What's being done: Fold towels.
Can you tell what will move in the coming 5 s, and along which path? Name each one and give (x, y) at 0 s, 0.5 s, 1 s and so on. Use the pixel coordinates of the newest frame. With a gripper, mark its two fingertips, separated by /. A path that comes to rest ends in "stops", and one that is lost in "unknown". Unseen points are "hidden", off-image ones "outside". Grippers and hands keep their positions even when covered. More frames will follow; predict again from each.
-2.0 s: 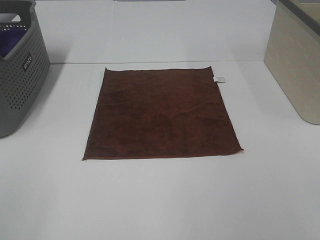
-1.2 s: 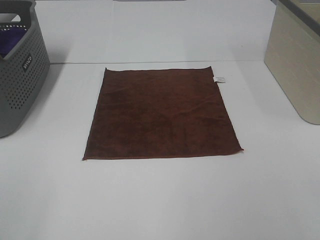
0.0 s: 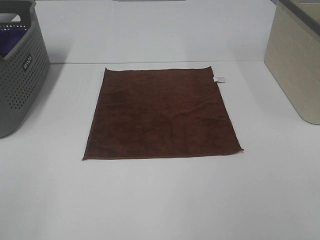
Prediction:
left gripper: outside outside outside outside outside outside outside outside (38, 118)/(3, 143) (82, 114)/(60, 139) (96, 116)/(75, 140)
right gripper: outside outside outside outside outside outside outside (281, 119)/(319, 127) (247, 114)/(279, 125) (220, 125)/(245, 140) (213, 127)/(236, 140)

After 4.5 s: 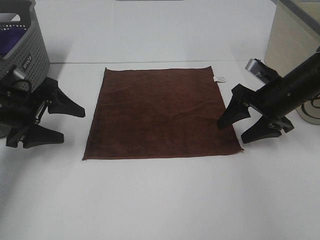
brown towel: (161, 115) (160, 115) (159, 115) (158, 115) (158, 115) (159, 114) (159, 114) (155, 127) (153, 136) (153, 125) (153, 108)
left gripper: (85, 114)/(63, 139) (97, 116)/(76, 140) (109, 119)/(88, 140) (119, 121)/(99, 141) (100, 114)/(82, 135) (107, 126)/(95, 140) (106, 132)/(101, 138) (93, 154)/(92, 157) (84, 163)/(82, 166) (86, 133)/(85, 136) (95, 91)/(93, 94)
right gripper: (218, 126)/(242, 140) (213, 127)/(236, 139) (207, 128)/(229, 138) (201, 130)/(222, 137) (201, 130)/(222, 137) (201, 131)/(222, 137) (207, 134)/(216, 138) (216, 153)/(218, 155) (222, 163)/(224, 165) (217, 131)/(219, 134) (206, 85)/(208, 87)

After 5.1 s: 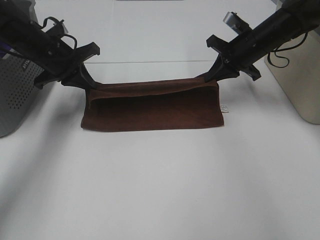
brown towel: (153, 106) (153, 109) (153, 113) (153, 113) (152, 112) (145, 111) (150, 109) (159, 109) stops
left gripper: (96, 86)/(94, 89) (104, 87)/(88, 97) (110, 90)/(82, 105) (110, 101)/(84, 114) (101, 111)/(98, 113) (95, 102)/(93, 104) (120, 79)/(117, 80) (168, 89)/(165, 90) (190, 75)/(165, 90) (140, 45)/(117, 60) (120, 46)/(98, 62)
right gripper: (205, 79)/(206, 80) (199, 83)/(213, 92) (195, 88)/(219, 101) (201, 88)/(226, 100) (203, 89)/(230, 100) (203, 90)/(230, 101) (204, 90)/(231, 101) (204, 90)/(231, 101) (200, 86)/(226, 99) (178, 67)/(197, 88) (154, 79)/(173, 98)

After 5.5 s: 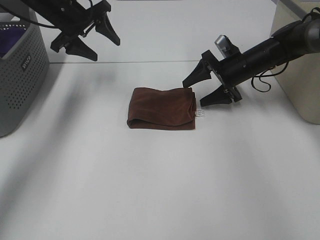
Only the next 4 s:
left gripper: (119, 43)/(97, 59) (93, 3)/(65, 12) outside outside outside outside outside outside outside
right gripper: (183, 85)/(201, 104) (191, 77)/(218, 86) (223, 102)/(261, 99) (286, 177)/(306, 171) outside outside outside outside outside

